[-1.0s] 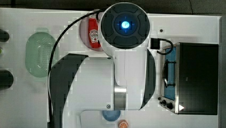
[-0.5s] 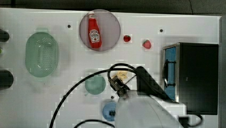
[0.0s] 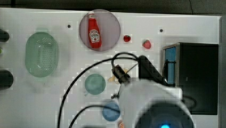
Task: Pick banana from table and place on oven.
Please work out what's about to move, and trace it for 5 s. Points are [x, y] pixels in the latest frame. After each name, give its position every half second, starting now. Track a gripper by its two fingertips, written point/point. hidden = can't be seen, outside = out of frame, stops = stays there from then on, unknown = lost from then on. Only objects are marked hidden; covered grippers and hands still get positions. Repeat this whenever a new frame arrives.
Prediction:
peeled yellow banana: [120, 76] [120, 76] [120, 76] [120, 76] hidden hidden hidden [149, 71] [196, 68] hidden hidden
gripper: [137, 94]/[120, 74] [129, 76]/[117, 63] [126, 81]/[117, 70] [124, 82]/[115, 72] [120, 80]/[115, 75] [120, 74]/[115, 69] [125, 80]/[119, 73] [150, 76]/[144, 67] [201, 79]/[195, 71] [215, 94]/[207, 86] [218, 87]/[200, 75]

